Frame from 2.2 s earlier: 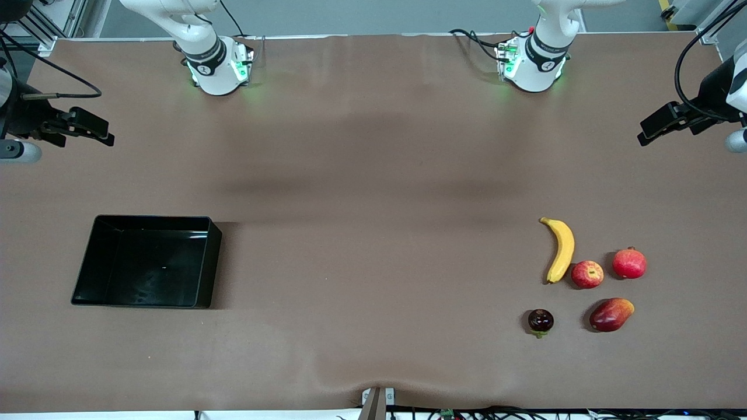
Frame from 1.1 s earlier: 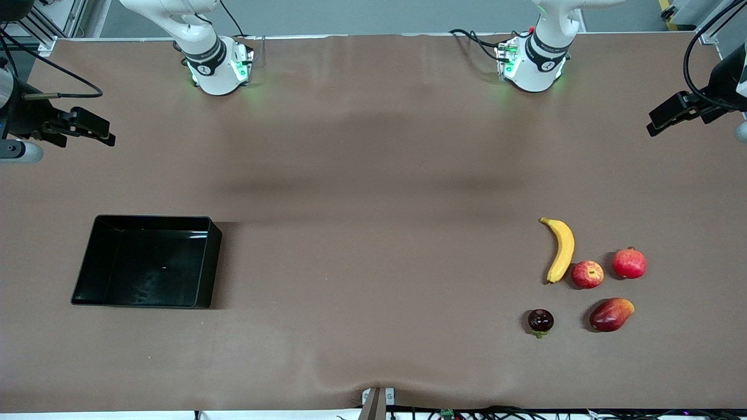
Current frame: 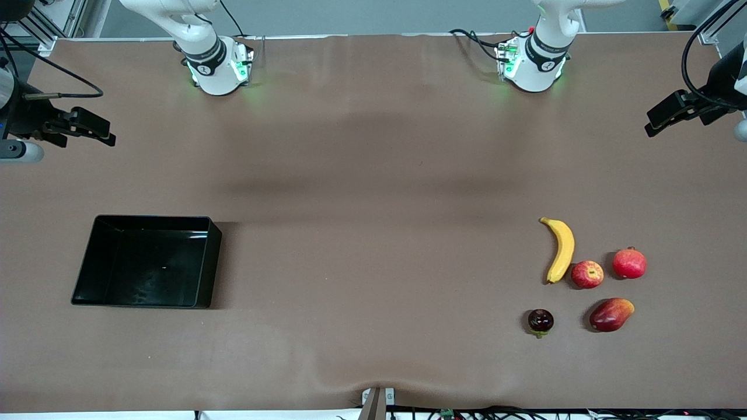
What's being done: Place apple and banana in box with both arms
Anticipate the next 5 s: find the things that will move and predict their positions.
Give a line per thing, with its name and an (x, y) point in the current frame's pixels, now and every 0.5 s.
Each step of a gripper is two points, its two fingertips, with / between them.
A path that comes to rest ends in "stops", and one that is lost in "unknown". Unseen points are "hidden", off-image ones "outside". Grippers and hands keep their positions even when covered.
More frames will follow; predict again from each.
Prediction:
red apple: (587, 274) (587, 274) (587, 274) (587, 274) (587, 274) (587, 274) (587, 274) (590, 274) (593, 274) (592, 268) (589, 256)
robot's left gripper: (648, 134)/(698, 123) (640, 160)/(687, 149) (641, 217)/(682, 204) (616, 251)/(648, 231) (593, 267)/(616, 247) (590, 275)/(610, 253) (587, 281)/(608, 260) (581, 284)/(601, 263) (582, 284)/(598, 268) (594, 280)/(611, 263) (585, 268)/(604, 251)
robot's right gripper: (68, 143)/(113, 142) (69, 143)/(113, 142) (69, 145)/(114, 143) (78, 160)/(121, 159) (87, 194)/(126, 194) (68, 227)/(103, 228) (67, 245)/(100, 246) (80, 255)/(112, 256) (93, 256)/(117, 257) (103, 259)/(105, 259) (99, 259)/(100, 259)

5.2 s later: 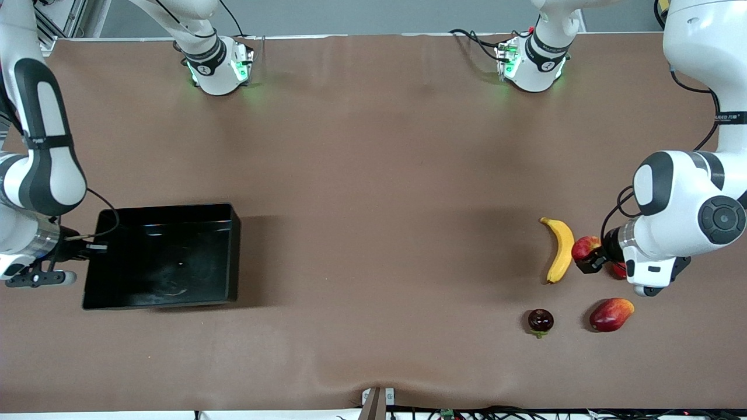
black box: (162, 257) (245, 245) (328, 233) (367, 226) (402, 219) (408, 218) stops
red apple: (587, 250) (571, 242) (555, 235) (534, 230) (511, 224) (474, 217) (445, 211) (435, 209) stops
robot's left gripper: (579, 263)/(598, 245) (575, 253)/(595, 236) (549, 248)/(567, 230) (522, 242)/(540, 223) (505, 238)/(522, 218) (453, 224)/(470, 204) (438, 224)/(455, 206) (427, 220)/(443, 204) (429, 235)/(451, 213) (504, 262)/(530, 240) (547, 252)/(576, 235)
robot's right gripper: (110, 258)/(111, 258) (179, 254)/(180, 254) (267, 233)/(269, 233) (329, 214)/(330, 214) (347, 213)/(348, 213) (353, 212)/(363, 213) (324, 223)/(356, 226) (253, 230)/(289, 232) (180, 228)/(219, 226) (135, 203)/(177, 201) (90, 170)/(134, 167)

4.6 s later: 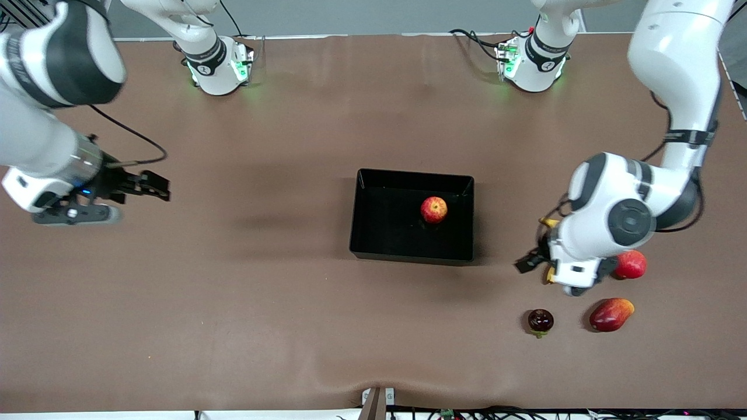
yellow banana: (561, 249) (561, 249) (561, 249) (561, 249) (561, 249) (561, 249) (552, 246) (500, 230) (446, 213) (408, 208) (397, 221)
robot's left gripper: (523, 264)/(549, 243) (550, 247)/(579, 232) (572, 236)/(602, 225) (552, 240)/(581, 232) (549, 240)/(578, 234) (555, 240)/(570, 237) (549, 237)/(563, 235) (492, 217)/(506, 215) (432, 195)/(447, 192) (405, 199)/(420, 197) (396, 208)/(410, 206)
robot's right gripper: (124, 199)/(165, 196) (84, 161)/(129, 157) (69, 146)/(116, 143) (63, 142)/(109, 140) stops

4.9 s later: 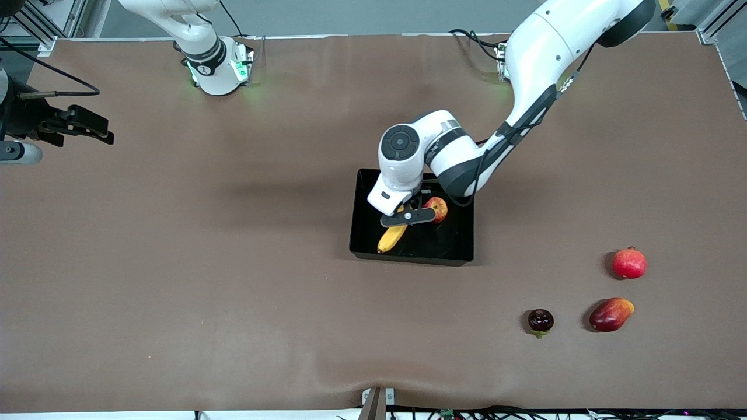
robot's left gripper: (397, 209)/(411, 207) (397, 208)/(411, 208) (390, 209)/(403, 209) (388, 211)/(404, 211) (386, 221)/(418, 219) (467, 218)/(508, 204) (538, 203)/(584, 189) (596, 175)/(648, 165) (619, 149)/(670, 144) (611, 129)/(661, 125) (627, 124)/(678, 122)
robot's right gripper: (65, 142)/(111, 139) (65, 142)/(111, 140) (70, 142)/(117, 139) (70, 144)/(116, 140) (70, 144)/(116, 140) (70, 144)/(116, 141) (69, 144)/(116, 141) (61, 148)/(108, 146) (49, 150)/(96, 148) stops

